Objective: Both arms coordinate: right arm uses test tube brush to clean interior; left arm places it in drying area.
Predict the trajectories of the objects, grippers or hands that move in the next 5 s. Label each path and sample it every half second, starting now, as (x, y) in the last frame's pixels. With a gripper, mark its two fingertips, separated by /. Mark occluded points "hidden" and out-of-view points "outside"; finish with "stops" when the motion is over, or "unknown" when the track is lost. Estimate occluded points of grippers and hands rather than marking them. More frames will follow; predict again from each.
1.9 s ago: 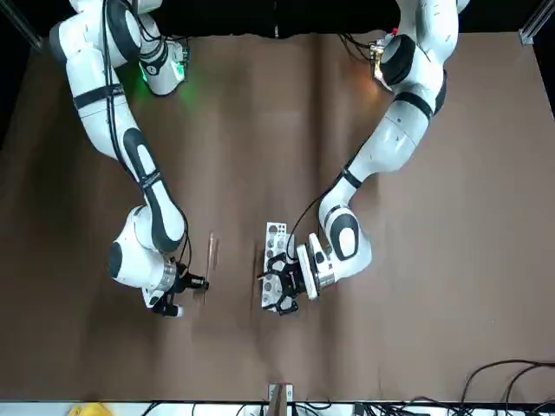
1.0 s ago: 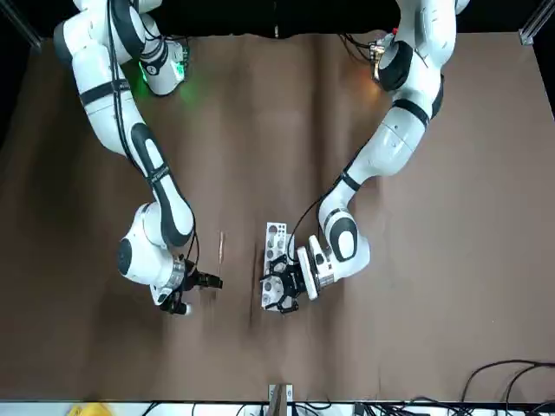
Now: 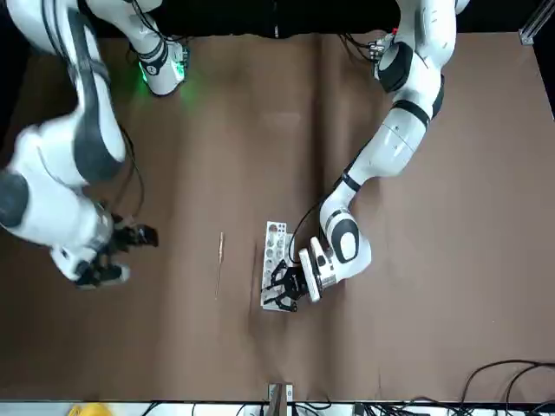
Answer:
clear glass test tube: (266, 294) (266, 295) (267, 300) (267, 303) (270, 313) (276, 314) (275, 304) (276, 286) (284, 266) (295, 277) (308, 293)
left gripper: (157, 239)/(157, 236) (120, 185)/(121, 189) (101, 179)/(101, 184) (100, 177)/(101, 182) (100, 175)/(101, 180) (101, 174)/(101, 179) (103, 174)/(104, 179) (108, 173)/(109, 178) (116, 170)/(117, 176) (120, 169)/(121, 174) (123, 168)/(123, 174)
right gripper: (261, 290)/(264, 302) (261, 292)/(264, 303) (262, 297)/(265, 309) (261, 301)/(265, 312) (265, 313)/(269, 325) (269, 316)/(274, 327) (271, 310)/(275, 318) (275, 296)/(277, 304) (282, 275)/(282, 286) (293, 276)/(292, 289) (304, 293)/(305, 306)

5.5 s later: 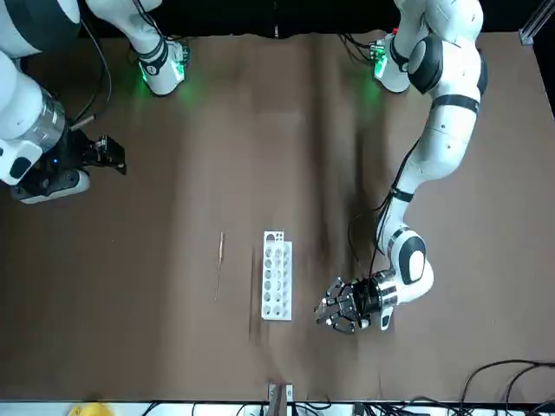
clear glass test tube: (320, 309) (320, 314) (314, 312) (307, 306) (296, 296) (289, 289) (286, 283) (279, 276) (278, 276) (283, 281) (289, 287)
right gripper: (315, 309)/(317, 322) (314, 316)/(318, 327) (309, 313)/(312, 324) (302, 305)/(304, 317) (292, 293)/(292, 306) (287, 287)/(286, 300) (284, 282)/(283, 295) (279, 274)/(276, 286) (278, 273)/(276, 285) (282, 279)/(280, 292) (288, 285)/(287, 298)

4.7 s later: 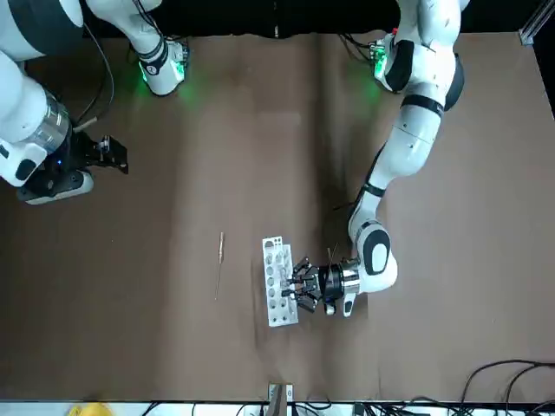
clear glass test tube: (284, 283) (292, 290) (295, 292) (297, 294) (298, 297) (298, 299) (298, 301) stops
right gripper: (284, 281)/(282, 294) (290, 287)/(289, 300) (294, 289)/(293, 302) (295, 292)/(295, 305) (295, 294)/(296, 307) (296, 297)/(297, 310) (295, 299)/(296, 313) stops

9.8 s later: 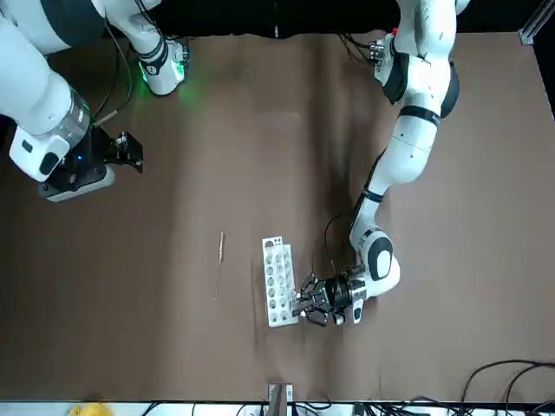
left gripper: (142, 165)/(142, 172) (142, 165)/(142, 172) (142, 165)/(142, 172) (142, 165)/(142, 172) (142, 165)/(142, 172) (141, 165)/(141, 172) (141, 165)/(141, 173) (140, 166)/(140, 173) (132, 169)/(133, 175) (118, 172)/(119, 178) (103, 167)/(104, 173)
right gripper: (292, 299)/(292, 313) (291, 299)/(291, 313) (291, 299)/(291, 313) (291, 299)/(291, 313) (291, 299)/(291, 313) (291, 299)/(292, 313) (289, 298)/(293, 317) (294, 300)/(303, 332) (306, 296)/(314, 335) (332, 281)/(335, 318) (387, 242)/(391, 264)

